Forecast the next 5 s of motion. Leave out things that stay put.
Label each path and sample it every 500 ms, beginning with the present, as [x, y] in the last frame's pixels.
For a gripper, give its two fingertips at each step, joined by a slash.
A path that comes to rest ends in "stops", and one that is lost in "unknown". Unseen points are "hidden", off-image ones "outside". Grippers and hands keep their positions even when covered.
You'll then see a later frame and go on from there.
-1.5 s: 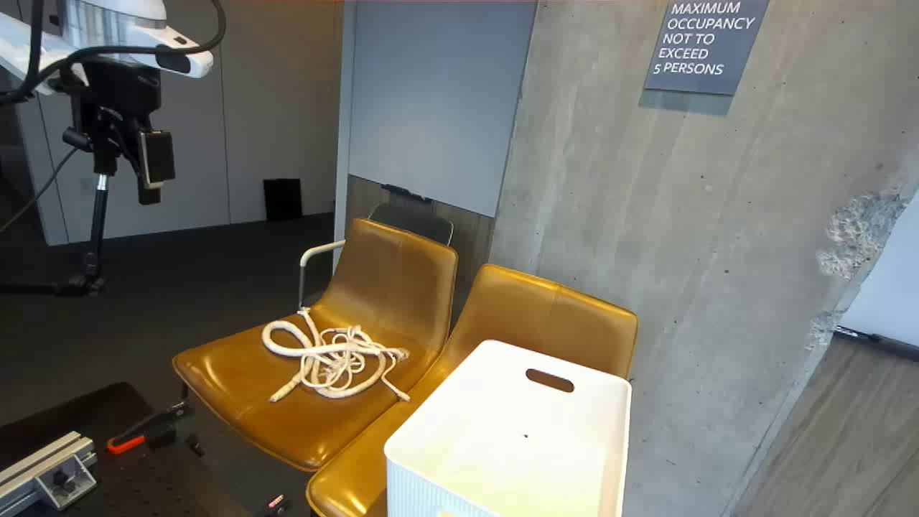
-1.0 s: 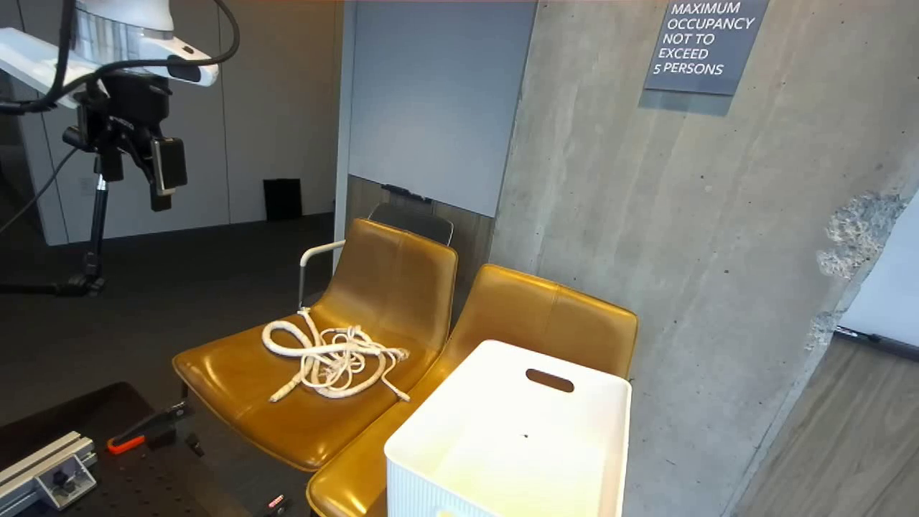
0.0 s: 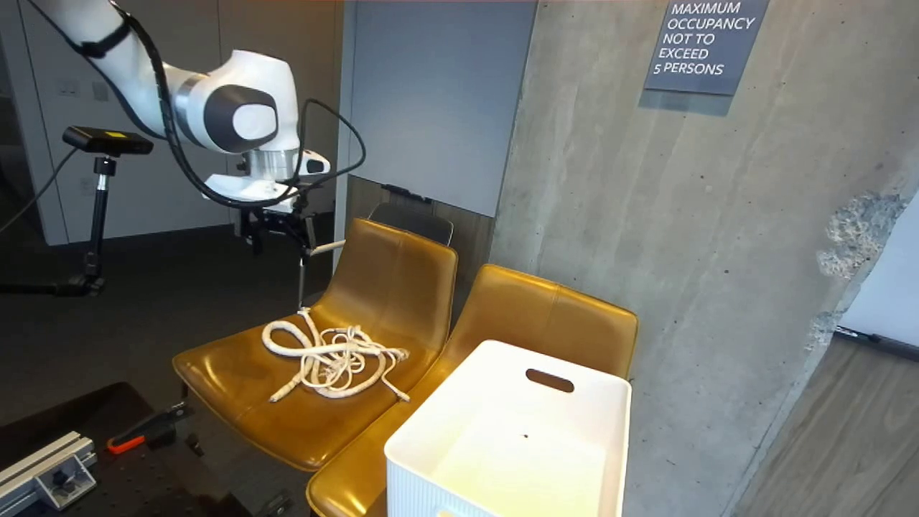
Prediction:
white rope bundle: [332, 358] [332, 358] [332, 358] [331, 358] [329, 360] [327, 359] [330, 345] [336, 324] [376, 275] [433, 212] [491, 149]
gripper: [305, 261]/[261, 254] [349, 290]/[310, 287] [354, 319]/[318, 318] [356, 347]/[320, 348] [348, 365]/[312, 366] [336, 368]/[316, 368] [327, 362]/[327, 362] [340, 308]/[340, 308] [372, 230]/[372, 230] [431, 146]/[431, 146] [515, 65]/[515, 65]

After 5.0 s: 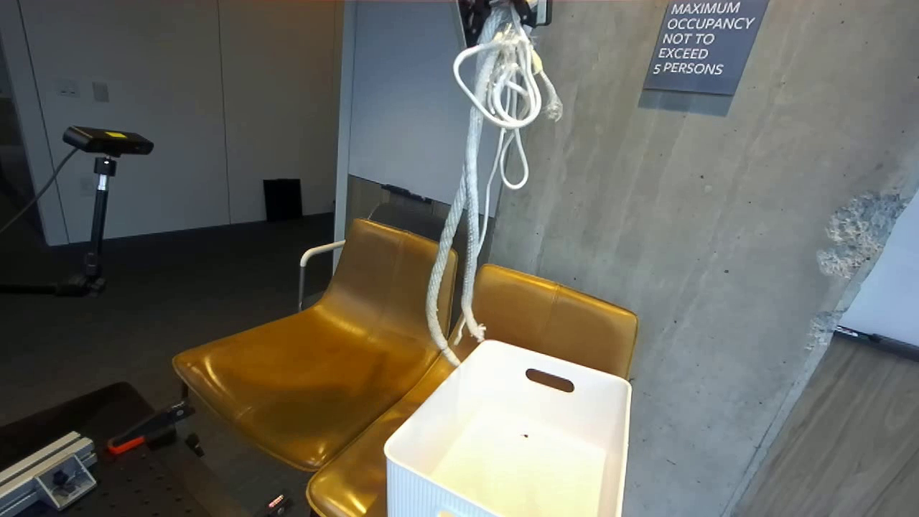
white rope bundle: [491, 149] [528, 208] [558, 266] [542, 332] [521, 424] [508, 470] stops
gripper: [515, 65]/[515, 65] [593, 97]/[593, 97] [588, 188]/[588, 188] [566, 267]/[566, 267] [541, 341]/[516, 336] [511, 375]/[459, 363] [512, 395]/[457, 385] [533, 429]/[479, 415] [539, 480]/[488, 460] [545, 501]/[496, 480] [524, 501]/[501, 491]

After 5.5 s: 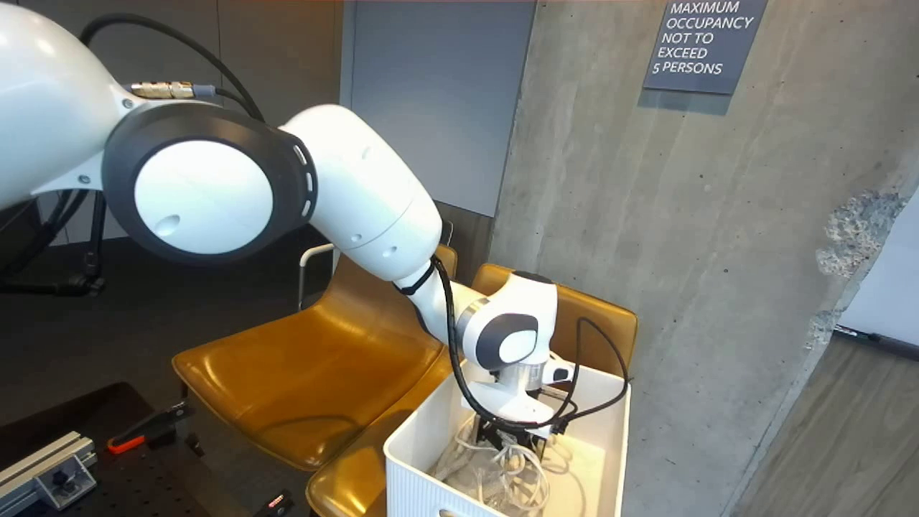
white rope bundle: [503, 468] [504, 411] [488, 303] [419, 224] [333, 215] [309, 246] [316, 274] [319, 305] [321, 338] [322, 355] [322, 355]
gripper: [505, 468]/[505, 468] [510, 377]/[510, 377] [496, 262]/[496, 262] [418, 166]/[418, 166] [329, 160]/[329, 160] [318, 197]/[318, 197] [327, 229]/[327, 229] [341, 249]/[321, 243] [350, 252]/[312, 241] stops

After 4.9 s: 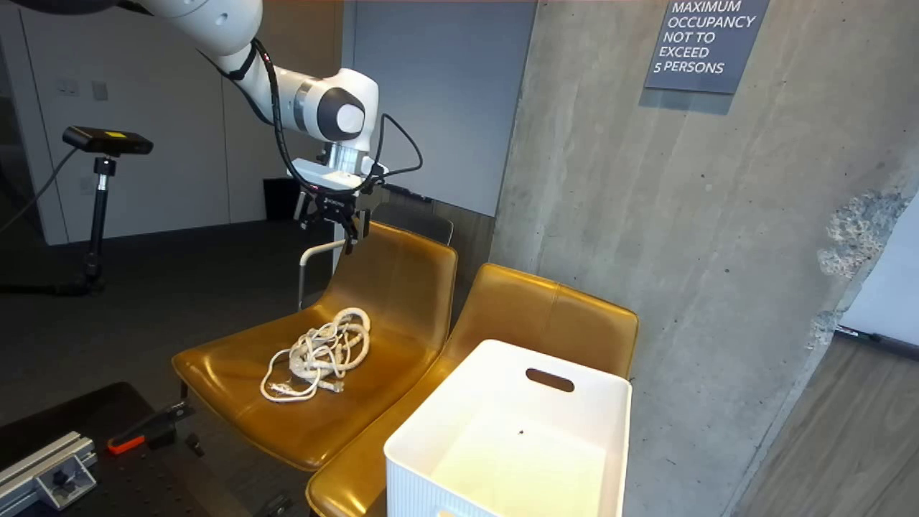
gripper: [349, 252]/[311, 241] [349, 252]/[311, 241] [349, 252]/[311, 241] [349, 252]/[311, 241] [347, 257]/[309, 248] [343, 277]/[306, 271] [336, 322]/[300, 316] [327, 355]/[292, 348] [328, 362]/[296, 358] [322, 365]/[309, 363] [317, 361]/[317, 361]

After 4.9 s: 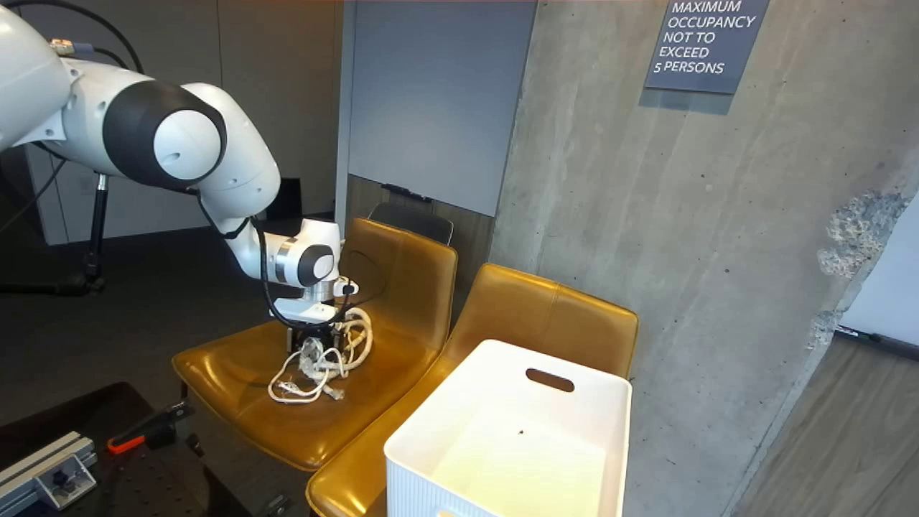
white rope bundle: [323, 358] [332, 347] [364, 309] [419, 246] [483, 173] [538, 156] [529, 246] [506, 336] [507, 399] [505, 439] [505, 464]
gripper: [317, 362]/[317, 362] [328, 337]/[328, 337] [373, 279]/[373, 279] [430, 196]/[430, 196] [506, 98]/[506, 98] [573, 84]/[573, 84] [556, 194]/[556, 194] [529, 290]/[529, 290] [539, 350]/[539, 350] [547, 372]/[529, 372] [548, 372]/[507, 373]

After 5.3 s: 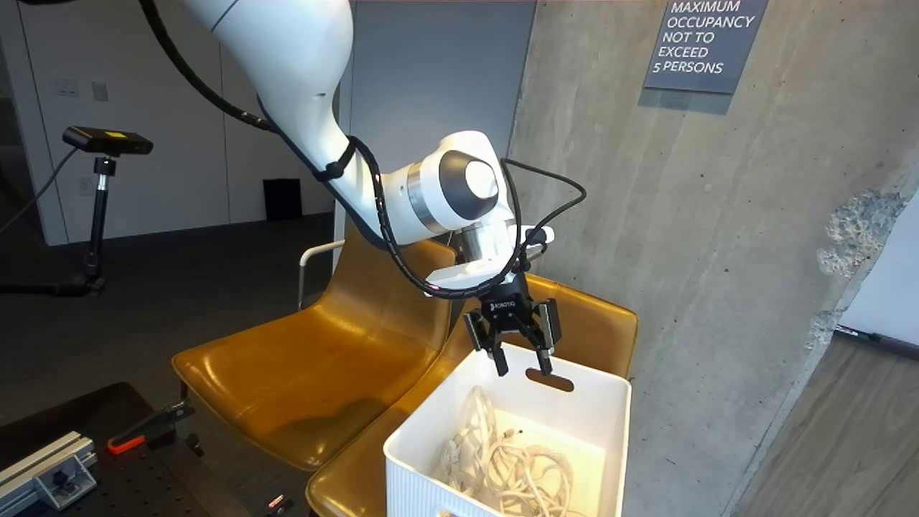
gripper: [548, 372]/[507, 373] [534, 371]/[485, 368] [502, 384]/[458, 370] [523, 406]/[477, 385] [526, 418]/[481, 395] [526, 418]/[481, 396] [531, 458]/[487, 431] [545, 485]/[502, 457] [566, 505]/[523, 476] [567, 510]/[537, 491] [555, 501]/[550, 499]

